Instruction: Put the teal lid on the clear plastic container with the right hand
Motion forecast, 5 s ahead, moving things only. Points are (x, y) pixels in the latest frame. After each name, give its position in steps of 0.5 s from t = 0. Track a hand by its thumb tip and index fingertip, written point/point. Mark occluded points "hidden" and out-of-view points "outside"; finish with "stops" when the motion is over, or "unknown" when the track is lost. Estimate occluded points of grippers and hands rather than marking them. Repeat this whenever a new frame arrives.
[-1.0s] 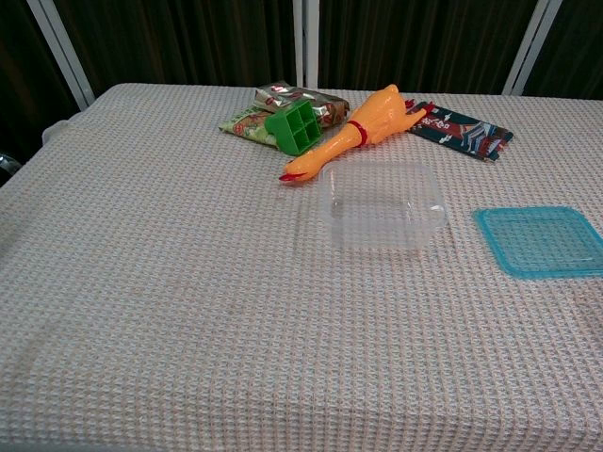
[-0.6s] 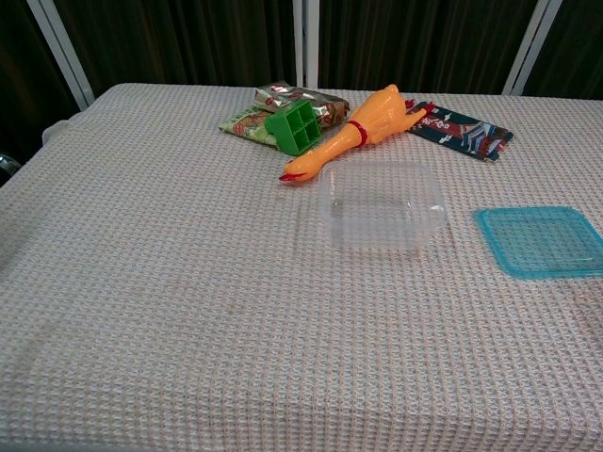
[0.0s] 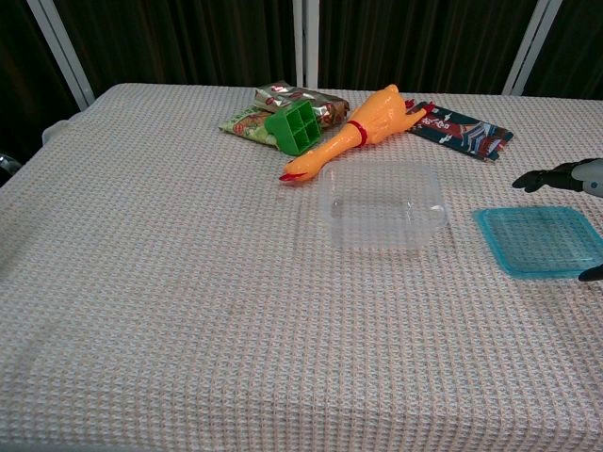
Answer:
teal lid: (546, 241) (546, 241) (556, 221) (506, 180) (411, 178) (390, 187) (385, 189) (380, 193) stops
right robot hand: (580, 278)/(514, 186) (574, 281)/(510, 191) (579, 265)/(520, 166) (528, 224)/(474, 120) (426, 217)/(385, 124) (399, 224)/(368, 135) (396, 227)/(362, 137) (391, 233)/(354, 145) (391, 237)/(350, 148) (395, 259)/(340, 162) (399, 300)/(318, 190)

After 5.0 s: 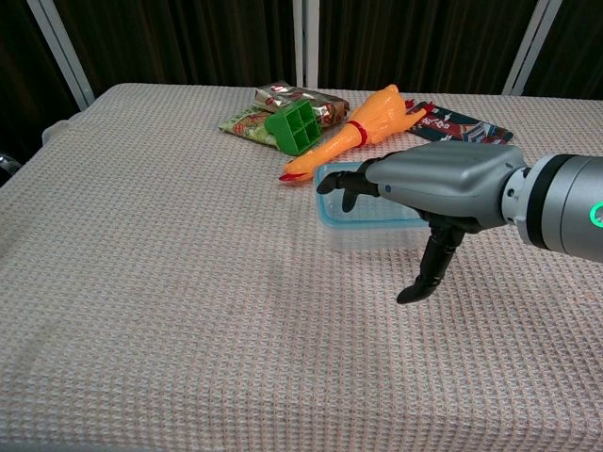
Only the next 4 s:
right robot hand: (399, 300)/(318, 190) (399, 309)/(320, 202) (400, 276)/(326, 165) (382, 250)/(320, 154) (374, 244)/(318, 153) (414, 235)/(360, 140) (438, 241)/(388, 147) (435, 249)/(386, 154) (546, 186)/(507, 61)

